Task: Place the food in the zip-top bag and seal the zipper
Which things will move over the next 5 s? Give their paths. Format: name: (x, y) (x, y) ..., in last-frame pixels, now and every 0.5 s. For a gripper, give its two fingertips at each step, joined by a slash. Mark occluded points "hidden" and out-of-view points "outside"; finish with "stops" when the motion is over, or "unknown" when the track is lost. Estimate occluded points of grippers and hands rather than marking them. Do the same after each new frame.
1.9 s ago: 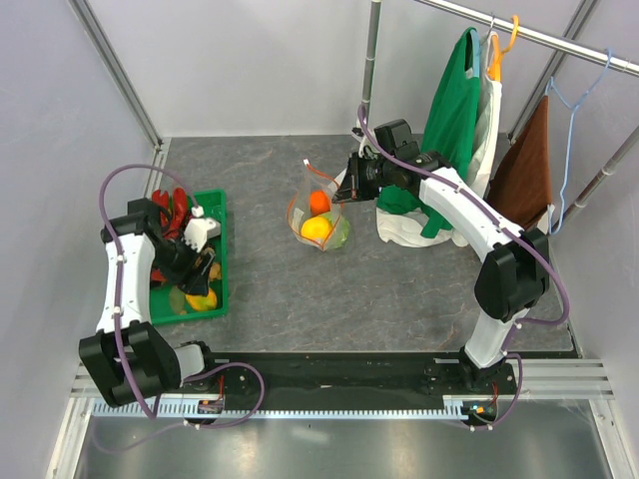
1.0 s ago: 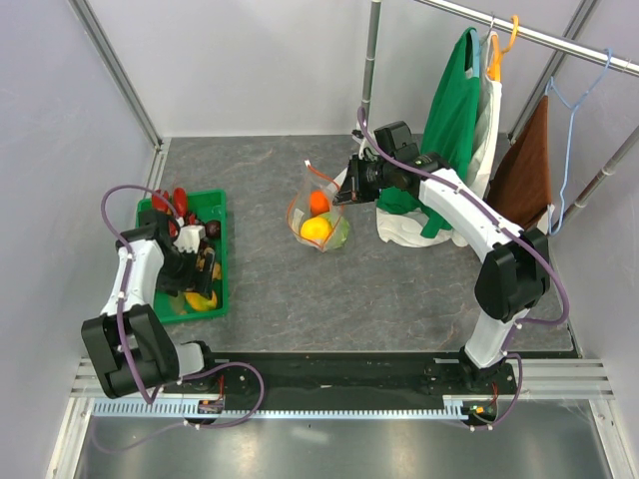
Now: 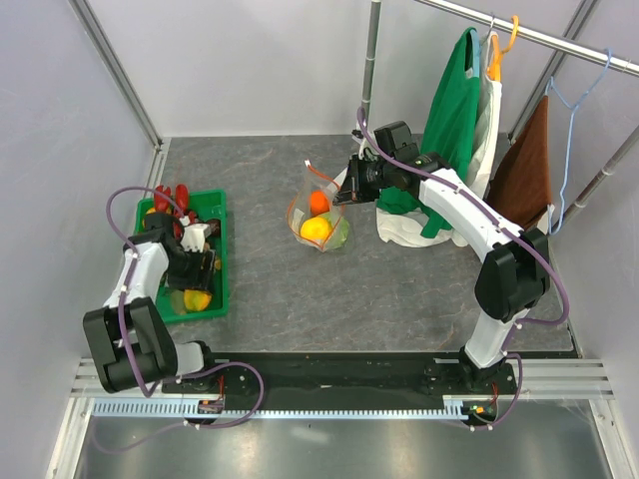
clear zip-top bag with orange zipper: (318, 209) (318, 209) (318, 209) (319, 208) (324, 206) (324, 205) (324, 207) (322, 219) stops
yellow-green mango: (197, 297) (188, 295) (233, 224) (315, 186) (319, 195) (321, 202) (321, 201) (321, 212) stops
orange fruit: (319, 203) (319, 203) (319, 203) (320, 203) (325, 206) (326, 207) (326, 212) (333, 220) stops
yellow lemon: (316, 230) (316, 230) (316, 230) (317, 229) (322, 228) (323, 230) (324, 237) (322, 244) stops
round green fruit: (333, 232) (333, 232) (333, 232) (334, 232) (335, 232) (336, 231) (333, 239) (336, 251) stops
left gripper: (209, 290)/(185, 289) (204, 291)/(178, 287) (242, 232)/(230, 211) (319, 208)/(315, 188) (315, 216)/(325, 199) (290, 226)/(302, 204) (304, 220)/(305, 214) (288, 220)/(286, 214) (273, 228)/(272, 220) (260, 239)/(262, 230) (248, 251)/(253, 240)
right gripper: (334, 203)/(334, 199) (334, 203)/(334, 199) (334, 203)/(334, 199) (334, 199)/(334, 195) (335, 192)/(335, 188) (335, 192)/(335, 188) (338, 189)/(338, 185) (338, 199)/(338, 195) stops

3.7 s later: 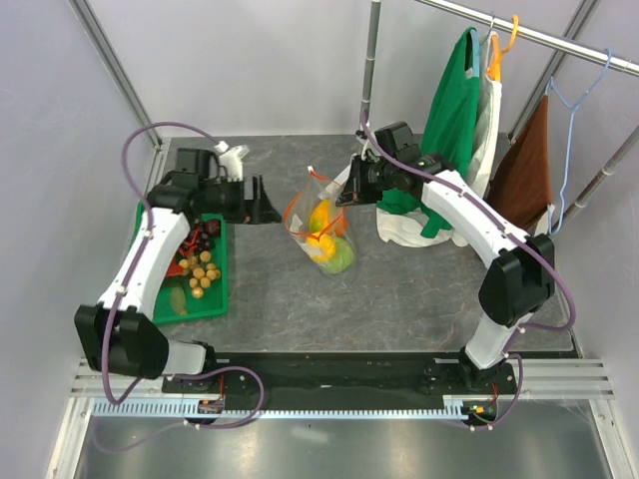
bunch of tan longans: (200, 272) (200, 275) (201, 278) (202, 281) (203, 284) (203, 286) (204, 289) (204, 292) (204, 293) (203, 292) (203, 280)
left gripper: (281, 221)/(278, 214) (268, 232)/(268, 224) (255, 244)/(258, 234) (242, 256)/(249, 244) (230, 268)/(239, 254) (217, 280)/(229, 265) (204, 292)/(220, 275) (195, 301)/(213, 283) (198, 303)/(216, 285) (200, 300)/(215, 287) (197, 285)/(207, 276)

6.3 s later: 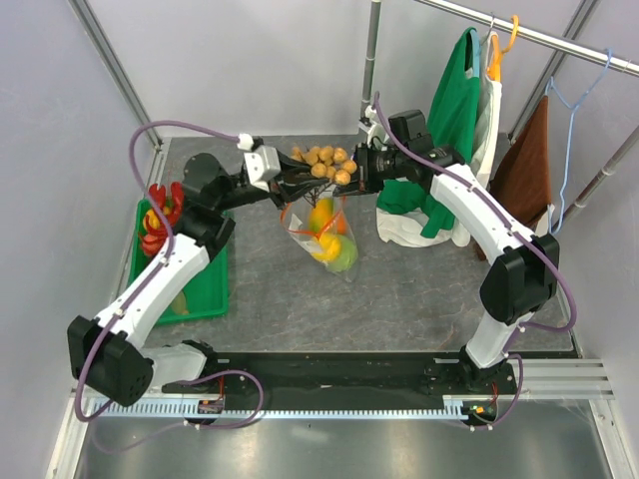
clear zip-top bag with orange zipper: (323, 228) (332, 225) (332, 228) (332, 229) (332, 228) (331, 226) (328, 223) (324, 219) (323, 236) (322, 254) (320, 251)
yellow-green mango: (321, 216) (317, 230) (319, 236) (319, 237) (318, 237) (317, 236) (315, 228) (312, 214) (315, 237) (314, 254) (308, 252)
bunch of tan longans: (326, 166) (330, 193) (335, 208) (335, 207) (328, 218) (326, 218) (324, 218) (323, 218) (324, 228) (320, 243) (323, 237)
orange fruit: (335, 225) (322, 220) (323, 225) (323, 226) (323, 226) (323, 226) (319, 228) (311, 231) (296, 254) (307, 262) (295, 264)
yellow lemon: (326, 246) (337, 248) (337, 252) (335, 252) (331, 252) (328, 252) (327, 251) (326, 251) (337, 267) (337, 280) (337, 270)
round green fruit: (340, 253) (346, 242) (346, 248) (346, 249) (345, 250) (343, 250) (338, 250) (330, 252) (330, 273) (336, 283) (329, 281)
left gripper: (323, 185)/(326, 179) (321, 209)/(321, 201) (327, 224)/(327, 215) (331, 225)/(327, 206) (304, 226)/(291, 197) (303, 242)/(301, 233) (305, 239)/(305, 234) (305, 226)/(305, 221) (311, 240)/(311, 236) stops
right gripper: (334, 194)/(334, 190) (339, 197)/(338, 192) (339, 197)/(338, 193) (339, 197)/(338, 193) (336, 199)/(335, 195) (334, 199)/(333, 195) (337, 196)/(336, 192) (343, 190)/(342, 186) (341, 195)/(338, 192) (328, 217)/(324, 215) (331, 214)/(327, 212)

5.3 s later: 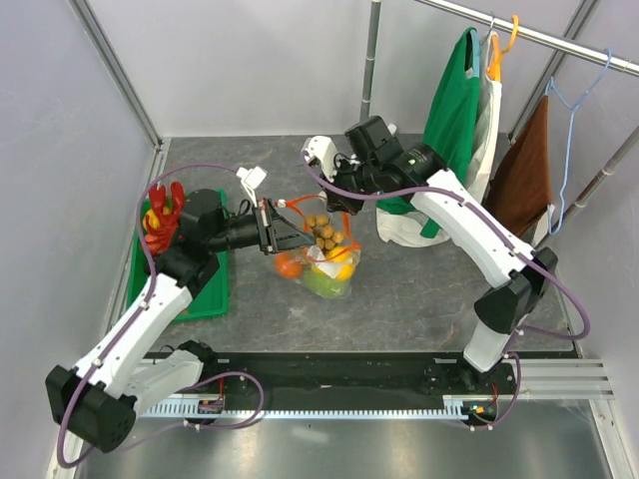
clear zip-top bag with orange zipper: (318, 249) (313, 263) (302, 266) (299, 266) stops
yellow-green mango: (305, 250) (286, 258) (281, 258) (279, 262) (279, 261) (280, 264) (279, 265) (279, 265) (277, 263) stops
bunch of tan longans: (324, 235) (310, 260) (296, 265) (293, 271) (292, 270) (290, 275) (290, 275) (290, 274) (288, 270) stops
orange fruit: (289, 264) (281, 276) (276, 282) (273, 284) stops
yellow lemon: (337, 264) (325, 284) (321, 277) (321, 273) stops
round green fruit: (326, 280) (316, 294) (317, 292) (315, 288) stops
left gripper: (315, 242)/(315, 238) (292, 242)/(291, 234) (249, 231)/(245, 207) (254, 248)/(258, 222) (248, 251)/(244, 224) (266, 268)/(262, 254) (263, 259)/(261, 251) (259, 250)/(259, 246) (259, 249)/(259, 245) (257, 247)/(257, 243) (255, 245)/(255, 242)
right gripper: (332, 213)/(329, 210) (325, 229)/(321, 227) (312, 223)/(308, 221) (308, 223)/(304, 220) (307, 223)/(303, 220) (301, 225)/(297, 222) (285, 240)/(282, 229) (268, 255)/(268, 236) (262, 248)/(260, 238) (261, 242)/(258, 237) (260, 241)/(258, 236)

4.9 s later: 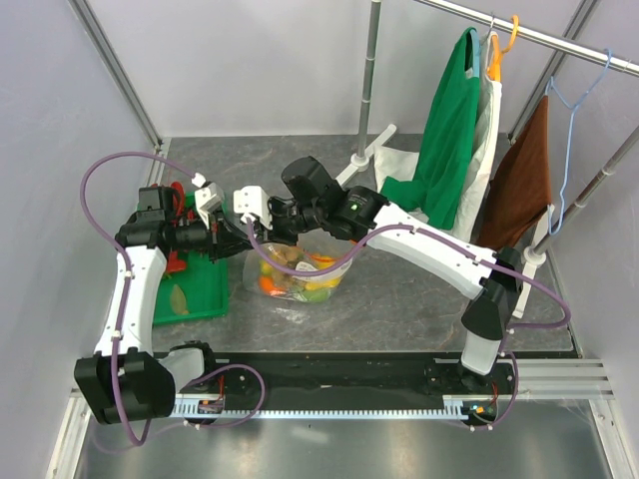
clear zip-top bag with orange zipper: (298, 265) (289, 266) (291, 262) (291, 259) (292, 256) (295, 254) (299, 256) (299, 262) (292, 273) (276, 272) (263, 263)
yellow-green mango: (275, 263) (268, 265) (267, 265) (266, 261) (266, 257) (268, 254) (277, 252) (284, 252) (285, 258) (269, 261) (250, 255)
bunch of tan longans: (287, 267) (283, 269) (282, 266) (285, 261) (285, 259) (285, 258) (292, 257) (296, 258) (291, 264) (274, 266) (260, 258)
orange fruit: (271, 284) (265, 288) (265, 287) (265, 283) (265, 277) (269, 273) (279, 270) (285, 268) (280, 268) (264, 270) (249, 259)
yellow lemon: (321, 271) (318, 271) (316, 270) (316, 267) (317, 266) (318, 265) (318, 268) (314, 276) (302, 291) (290, 291) (270, 273)
round green fruit: (315, 287) (309, 286) (305, 284) (305, 282) (305, 279) (308, 277) (315, 280) (316, 287) (306, 297) (292, 297) (266, 286)
left gripper: (256, 245)/(256, 242) (255, 244)/(255, 242) (253, 244)/(253, 241) (251, 241)/(251, 238) (249, 238)/(249, 235) (250, 236)/(250, 233) (264, 225)/(264, 222) (272, 232)/(277, 223) (268, 263)/(281, 249) (269, 263)/(270, 259) (270, 243)/(272, 240)
right gripper: (259, 242)/(257, 237) (264, 239)/(262, 234) (289, 234)/(287, 229) (320, 234)/(318, 229) (349, 238)/(348, 233) (361, 240)/(360, 235) (341, 251)/(341, 246) (318, 266)/(317, 262) (291, 289)/(289, 285) (290, 302)/(282, 295) (322, 286)/(297, 273)

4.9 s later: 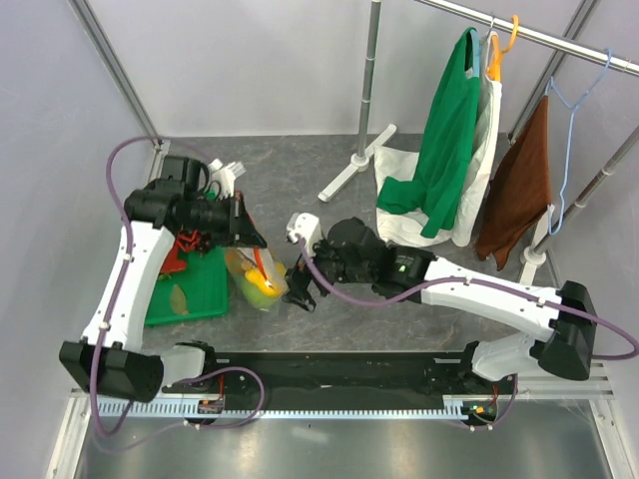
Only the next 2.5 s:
clear zip-top bag with orange zipper: (257, 269) (274, 245) (283, 224) (311, 261) (321, 277) (321, 277)
yellow-green mango: (241, 261) (269, 237) (283, 219) (320, 244) (333, 255) (333, 255)
bunch of tan longans: (250, 263) (277, 241) (286, 222) (316, 255) (326, 269) (326, 269)
orange fruit: (238, 265) (270, 238) (284, 211) (313, 227) (323, 236) (323, 236)
yellow lemon: (264, 278) (276, 255) (269, 229) (283, 258) (290, 274) (291, 276)
round green fruit: (260, 292) (274, 261) (274, 226) (287, 240) (292, 249) (292, 249)
left gripper: (265, 247)/(266, 243) (276, 235)/(280, 233) (274, 231)/(280, 229) (299, 283)/(307, 279) (287, 278)/(296, 273) (262, 246)/(270, 242)
right gripper: (310, 308)/(285, 295) (348, 242)/(325, 227) (372, 210)/(348, 193) (382, 208)/(358, 191) (393, 238)/(365, 222) (403, 271)/(372, 258)

